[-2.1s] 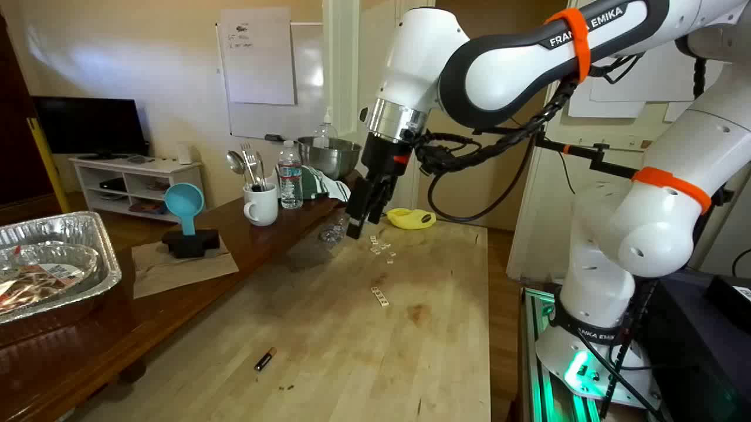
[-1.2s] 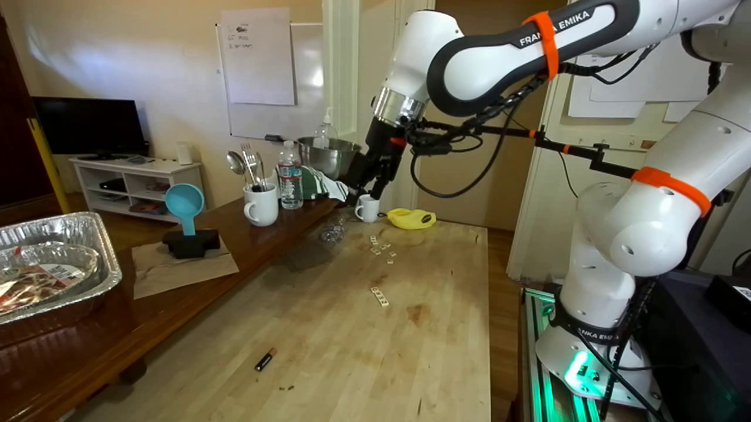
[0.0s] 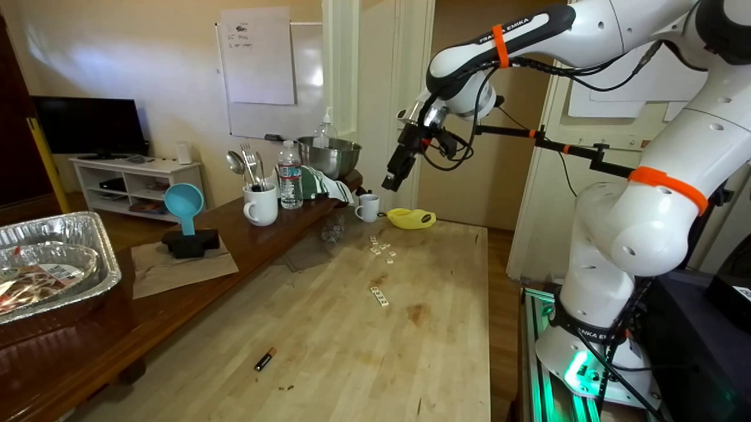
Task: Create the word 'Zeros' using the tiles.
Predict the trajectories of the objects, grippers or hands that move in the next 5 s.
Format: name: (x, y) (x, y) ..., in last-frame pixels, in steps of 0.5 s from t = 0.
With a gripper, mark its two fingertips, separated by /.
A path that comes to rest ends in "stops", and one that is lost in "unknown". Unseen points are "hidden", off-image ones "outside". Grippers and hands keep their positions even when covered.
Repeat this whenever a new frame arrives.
gripper: (393, 191)/(387, 190) (395, 191)/(389, 191) (401, 201)/(398, 208) (385, 208)/(385, 218) (380, 211)/(379, 221) (382, 212)/(381, 224) (382, 222)/(380, 231) (373, 230)/(372, 231) (371, 234)/(371, 234) stops

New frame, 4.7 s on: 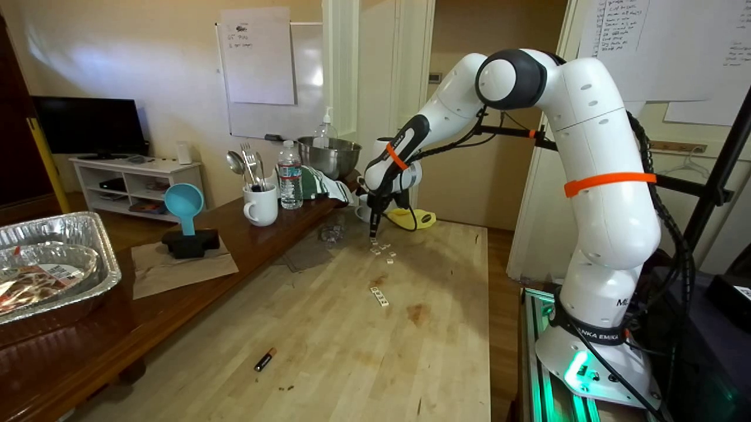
small cream letter tile: (374, 243) (374, 243) (374, 243) (374, 243) (374, 243) (374, 243) (373, 243) (369, 244) (366, 248) (365, 253) (370, 263)
gripper: (373, 236)/(373, 236) (372, 239)/(372, 239) (372, 240)/(372, 240) (371, 238)/(371, 238) (372, 235)/(372, 235) (374, 238)/(374, 238) (375, 239)/(375, 239) (370, 241)/(370, 241) (366, 243)/(366, 243) (366, 251)/(366, 251) (371, 260)/(371, 261)

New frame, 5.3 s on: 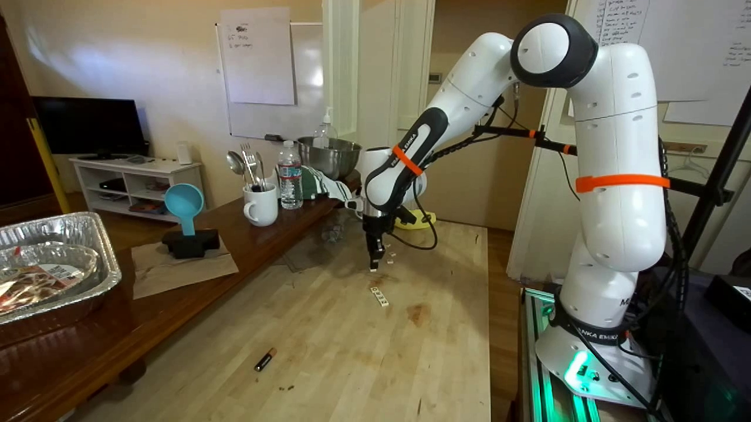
small cream letter tile: (373, 270) (374, 278) (372, 285) stops
gripper: (374, 267)/(374, 267) (375, 275)/(375, 275) (372, 282)/(372, 282) stops

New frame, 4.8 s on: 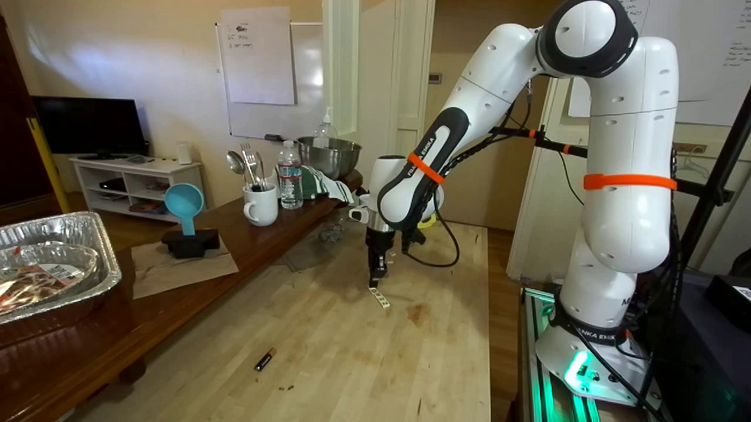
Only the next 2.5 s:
gripper: (373, 285)/(373, 286) (373, 285)/(373, 285) (372, 282)/(373, 282) (380, 276)/(385, 281) (384, 264)/(395, 279) (384, 261)/(398, 277)

